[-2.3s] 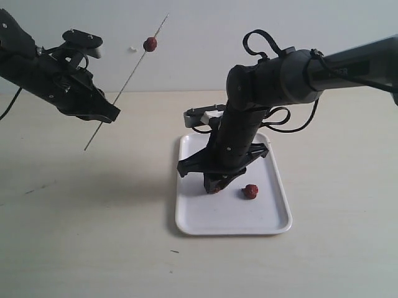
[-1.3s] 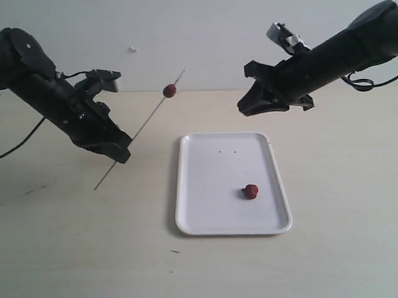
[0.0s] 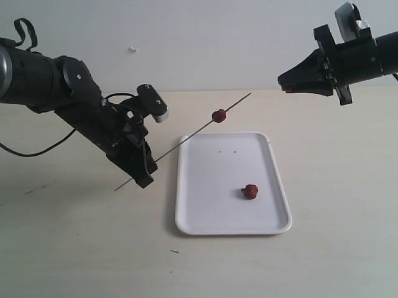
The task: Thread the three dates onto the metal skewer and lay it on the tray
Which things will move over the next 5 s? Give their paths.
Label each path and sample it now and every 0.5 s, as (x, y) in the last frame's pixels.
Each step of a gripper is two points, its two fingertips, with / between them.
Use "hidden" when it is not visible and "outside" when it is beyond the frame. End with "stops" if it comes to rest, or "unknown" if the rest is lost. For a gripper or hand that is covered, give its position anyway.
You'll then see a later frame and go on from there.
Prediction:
metal skewer: (183, 142) (188, 143) (190, 144) (192, 145) (190, 144) (188, 145) (191, 141) (187, 136) (183, 130) (169, 129) (169, 129)
red date: (219, 116) (224, 117) (226, 119) (228, 120) (226, 119) (225, 119) (226, 114) (219, 108) (213, 102) (197, 98) (197, 99)
red date: (287, 87) (282, 99) (276, 98) (271, 97) (264, 101) (254, 104) (240, 107) (232, 101) (224, 94) (206, 89) (207, 89)
robot's left gripper: (153, 169)/(154, 170) (158, 171)/(158, 172) (159, 171)/(160, 172) (159, 172)/(160, 173) (159, 172)/(160, 173) (159, 174)/(159, 175) (162, 172)/(162, 173) (167, 169)/(168, 170) (157, 161)/(158, 162) (147, 160)/(148, 160) (147, 160)/(148, 160)
robot's right gripper: (278, 83)/(283, 90) (275, 94)/(279, 102) (266, 93)/(270, 101) (265, 92)/(269, 100) (256, 97)/(261, 104) (245, 101)/(250, 108) (232, 105)/(237, 111) (226, 98)/(239, 116) (257, 100)/(273, 112) (255, 167)/(274, 150) (251, 182)/(261, 155)

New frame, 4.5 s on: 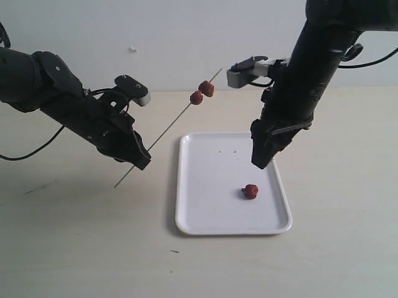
metal skewer: (169, 129) (169, 129) (169, 129) (169, 129) (169, 129) (169, 129) (169, 129) (168, 158) (169, 171) (170, 165) (175, 160)
red date: (197, 98) (197, 99) (197, 99) (197, 99) (197, 99) (197, 99) (197, 99) (202, 128) (205, 140) (205, 134) (208, 129)
red date: (206, 89) (207, 89) (207, 90) (207, 90) (207, 90) (207, 90) (207, 90) (213, 120) (217, 132) (216, 126) (219, 120)
red date: (250, 191) (250, 191) (250, 191) (250, 191) (250, 191) hidden hidden (261, 123) (255, 113) (246, 102) (243, 97)
robot's left gripper: (147, 160)/(148, 160) (147, 160)/(148, 160) (147, 160)/(148, 161) (147, 160)/(148, 161) (147, 160)/(148, 161) (147, 160)/(148, 161) (147, 160)/(148, 161) (148, 186)/(149, 186) (141, 210)/(142, 211) (148, 196)/(149, 197) (151, 194)/(151, 195)
robot's right gripper: (255, 167)/(274, 150) (251, 182)/(261, 155) (245, 198)/(253, 172) (248, 206)/(255, 181) (247, 206)/(254, 183) (244, 204)/(252, 183) (247, 198)/(252, 188) (259, 137)/(272, 138) (244, 107)/(254, 114) (237, 97)/(245, 106) (234, 92)/(242, 103)

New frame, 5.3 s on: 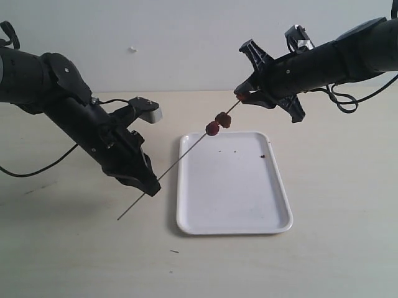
metal skewer: (179, 160) (179, 158) (179, 157) (179, 154) (180, 147) (181, 140) (191, 147) (215, 163) (223, 174) (220, 181) (225, 177)
red date: (212, 129) (212, 127) (211, 126) (210, 123) (209, 116) (209, 109) (216, 114) (233, 125) (226, 137) (217, 147) (223, 143)
red date: (223, 120) (223, 119) (222, 117) (221, 114) (219, 108) (217, 102) (224, 105) (239, 115) (229, 128) (218, 139) (223, 137)
red date: (242, 96) (240, 96) (239, 96) (235, 95) (229, 94) (222, 93) (230, 95) (244, 105) (229, 119) (217, 131) (222, 129)
robot's left gripper: (156, 192)/(157, 192) (156, 190)/(157, 191) (156, 190)/(157, 191) (159, 186)/(160, 187) (165, 172)/(166, 172) (164, 169)/(165, 170) (160, 179)/(160, 180) (199, 202)/(200, 202) (229, 196)/(230, 195) (222, 209)/(230, 205) (216, 213)/(237, 200)
robot's right gripper: (234, 92)/(242, 102) (234, 90)/(241, 101) (232, 91)/(240, 102) (229, 92)/(237, 103) (218, 92)/(227, 102) (211, 93)/(237, 107) (235, 69)/(262, 76) (272, 86)/(273, 86) (269, 74)/(269, 74) (266, 75)/(266, 75) (266, 75)/(266, 75)

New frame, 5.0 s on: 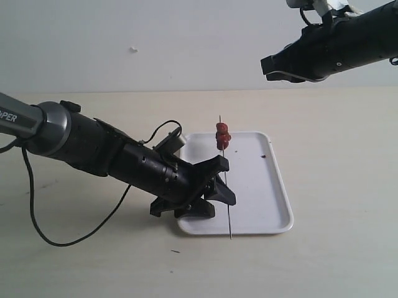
metal skewer: (225, 177) (228, 180) (231, 184) (232, 186) (228, 185) (229, 185) (229, 182) (231, 182) (233, 188) stops
red date: (223, 143) (225, 147) (226, 152) (227, 154) (227, 154) (228, 154) (228, 151) (228, 151) (229, 153) stops
red date: (223, 137) (224, 141) (226, 146) stops
red date: (222, 129) (223, 134) (225, 140) (226, 144) (226, 143) (226, 143) (226, 141) stops
robot's left gripper: (216, 213)/(237, 200) (216, 213)/(237, 200) (219, 215)/(241, 202) (218, 218)/(245, 203) (222, 215)/(238, 205) (218, 216)/(242, 203) (221, 204)/(245, 192) (215, 208)/(246, 195) (214, 167)/(215, 166) (124, 138)/(124, 139) outside
robot's right gripper: (266, 75)/(266, 75) (266, 75)/(266, 75) (265, 76)/(265, 76) (264, 77)/(264, 77) (264, 78)/(264, 78) (264, 78)/(264, 78) (264, 78)/(264, 78) (263, 87)/(263, 86) (263, 91)/(263, 91) (253, 104)/(253, 104) (252, 103)/(253, 103)

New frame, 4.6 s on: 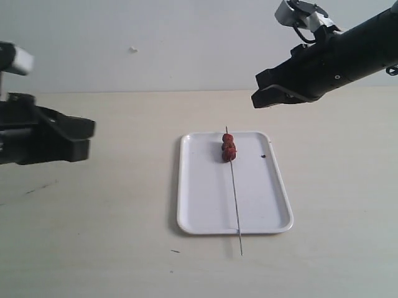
robot's left gripper: (91, 126)/(92, 126) outside outside outside outside outside stops
robot's right gripper: (252, 103)/(253, 103) (252, 103)/(253, 103) (253, 103)/(253, 103) (253, 103)/(253, 103) (253, 103)/(253, 103) (252, 102)/(253, 102) (260, 91)/(261, 91) outside outside outside outside

